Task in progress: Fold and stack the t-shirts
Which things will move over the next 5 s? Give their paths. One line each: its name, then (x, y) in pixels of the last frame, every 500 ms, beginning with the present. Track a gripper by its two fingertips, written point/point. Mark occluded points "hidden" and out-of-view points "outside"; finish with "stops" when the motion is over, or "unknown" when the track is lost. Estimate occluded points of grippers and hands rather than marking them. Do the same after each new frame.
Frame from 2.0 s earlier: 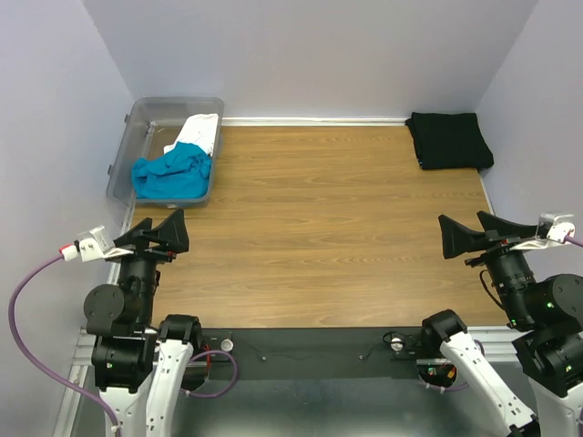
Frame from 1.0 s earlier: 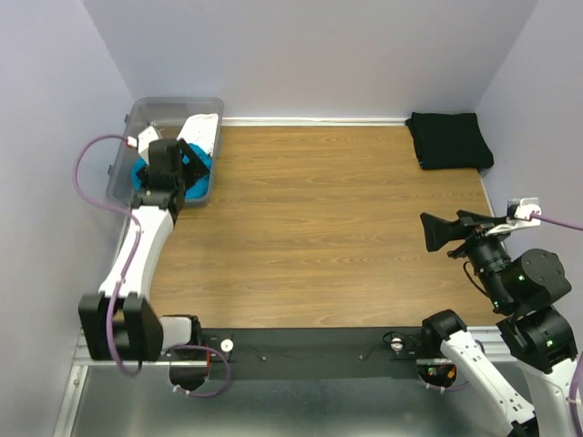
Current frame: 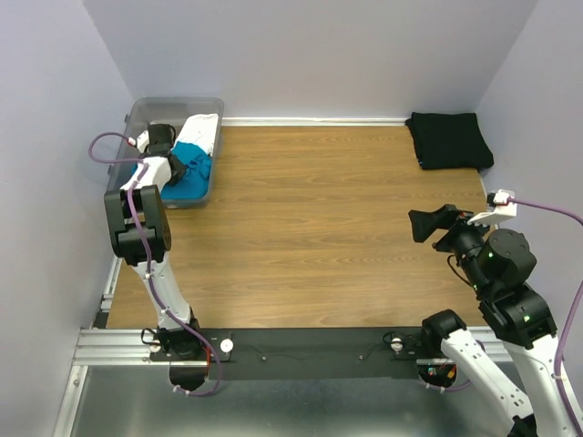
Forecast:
teal t-shirt: (176, 175) (207, 149) (239, 123) (391, 173) (387, 253) (387, 253) (387, 253) (387, 253) (368, 229) (361, 219) (362, 219)
robot's left gripper: (178, 178)/(178, 178) (177, 152)/(177, 152) (299, 52)/(299, 52) (316, 82)/(316, 82) (263, 184)/(286, 181) (251, 207)/(275, 206) (243, 224)/(266, 223) (239, 228)/(262, 226) (234, 231)/(258, 227) (266, 219)/(290, 220) (345, 205)/(367, 217)
robot's right gripper: (413, 210)/(442, 214) (411, 208)/(440, 214) (406, 203)/(435, 209) (409, 201)/(437, 208) (378, 220)/(404, 229) (365, 244)/(386, 248) (341, 225)/(360, 223) (325, 226)/(335, 226) (302, 176)/(303, 177) (327, 174)/(348, 177) (415, 221)/(432, 233)

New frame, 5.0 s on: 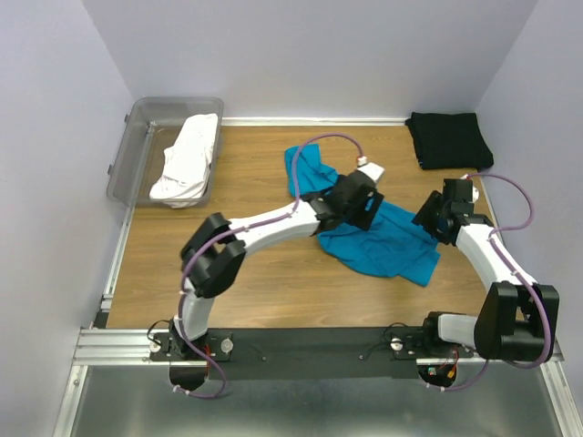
teal t-shirt: (362, 219) (362, 219) (361, 219) (354, 218) (343, 218) (336, 220) (330, 222) (328, 223) (328, 223) (326, 222) (322, 215)
robot's left gripper: (345, 205)/(367, 217) (364, 209)/(381, 223) (369, 218)/(371, 219) (320, 182)/(320, 182) (254, 230)/(254, 230) (227, 249)/(244, 241) (238, 240)/(258, 235) (239, 224)/(255, 216) (247, 227)/(256, 221) (250, 228)/(250, 228) (232, 198)/(232, 198)
robot's right gripper: (415, 222)/(432, 233) (411, 227)/(427, 240) (410, 231)/(426, 243) (408, 237)/(424, 249) (407, 230)/(422, 243) (412, 207)/(428, 220) (389, 218)/(401, 225) (386, 221)/(398, 227) (383, 220)/(396, 227) (382, 219)/(394, 225) (379, 196)/(390, 203)

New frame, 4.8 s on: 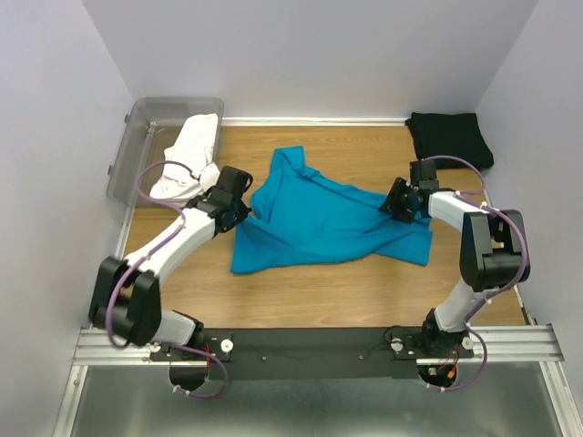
teal t-shirt: (323, 218) (319, 209) (315, 199) stops
robot's left gripper: (240, 214)/(240, 214) (231, 172)/(231, 172) (239, 234)/(239, 234) (239, 237)/(239, 237) (239, 237)/(239, 237) (239, 237)/(239, 237) (240, 238)/(240, 238) (240, 238)/(240, 238) (240, 238)/(240, 238) (236, 235)/(236, 235) (231, 236)/(231, 236)
robot's right gripper: (380, 210)/(392, 217) (384, 180)/(396, 187) (401, 200)/(412, 206) (402, 208)/(413, 214) (402, 201)/(413, 207) (409, 205)/(409, 205) (413, 207)/(413, 207) (407, 213)/(413, 216) (404, 212)/(412, 216) (409, 217)/(411, 218) (412, 213)/(412, 213)

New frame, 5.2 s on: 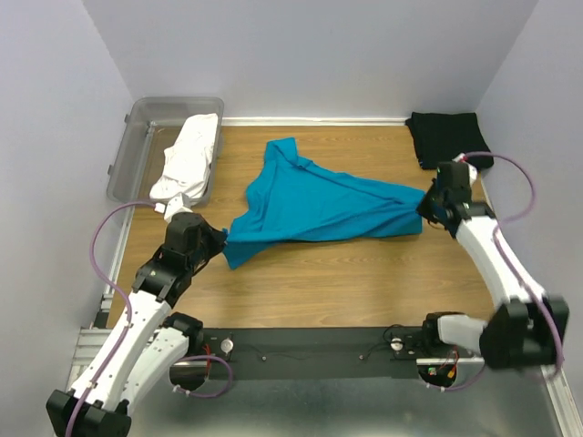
teal t-shirt: (316, 202) (318, 202) (334, 174) (314, 194) (325, 250) (331, 249) (332, 246) (332, 244) (332, 249) (335, 256) (336, 262)
robot's left gripper: (224, 234)/(224, 234) (213, 210)/(213, 210) (139, 102)/(139, 102) (41, 98)/(41, 98) (240, 118)/(240, 118) (263, 157)/(263, 157) (258, 150)/(258, 150) (251, 147)/(251, 147) (242, 165)/(242, 165) (246, 194)/(246, 194) (254, 240)/(254, 240)
robot's right gripper: (421, 210)/(421, 210) (445, 221)/(445, 221) (504, 143)/(504, 143) (554, 140)/(554, 140) (451, 164)/(451, 164) (421, 184)/(421, 184) (426, 168)/(426, 168) (433, 165)/(433, 165) (437, 173)/(437, 173) (439, 181)/(439, 181) (440, 197)/(440, 197)

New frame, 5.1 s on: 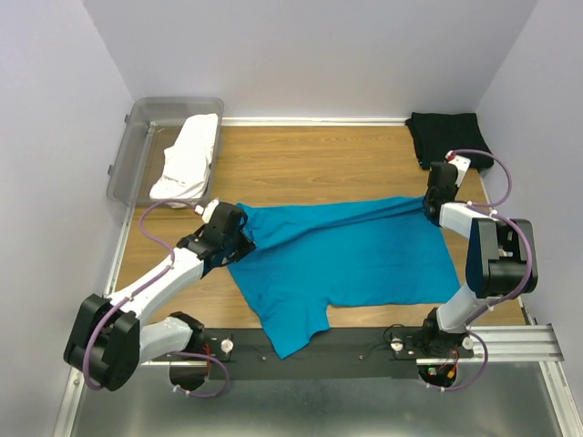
robot's left gripper: (254, 247)/(254, 247) (246, 248)/(261, 235) (239, 228)/(254, 218) (245, 224)/(255, 220) (249, 218)/(249, 218) (247, 238)/(247, 238) (239, 237)/(248, 233) (243, 211)/(247, 210) (248, 220)/(249, 220) (245, 224)/(246, 223) (243, 224)/(244, 224)
robot's right gripper: (440, 200)/(440, 200) (432, 192)/(446, 200) (423, 191)/(441, 203) (419, 191)/(436, 204) (418, 192)/(434, 205) (417, 192)/(433, 205) (417, 194)/(432, 206) (416, 195)/(426, 204) (418, 205)/(418, 205) (413, 231)/(413, 232) (419, 221)/(430, 232)

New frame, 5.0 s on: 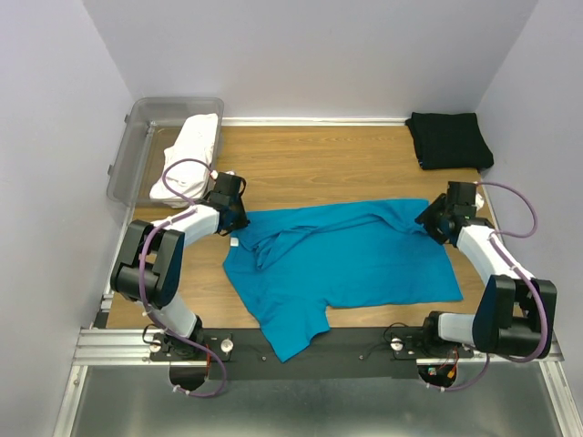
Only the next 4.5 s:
robot's left gripper: (243, 224)/(244, 224) (242, 222)/(244, 222) (242, 222)/(243, 222) (242, 223)/(243, 223) (241, 224)/(243, 224) (240, 217)/(259, 214) (242, 237)/(255, 234) (246, 251)/(259, 248) stops
robot's right gripper: (418, 221)/(428, 232) (423, 227)/(430, 240) (424, 227)/(426, 233) (435, 231)/(435, 231) (439, 229)/(441, 231) (424, 205)/(439, 216) (333, 213)/(343, 210) (290, 227)/(298, 222) (284, 233)/(289, 228) (282, 235)/(285, 232)

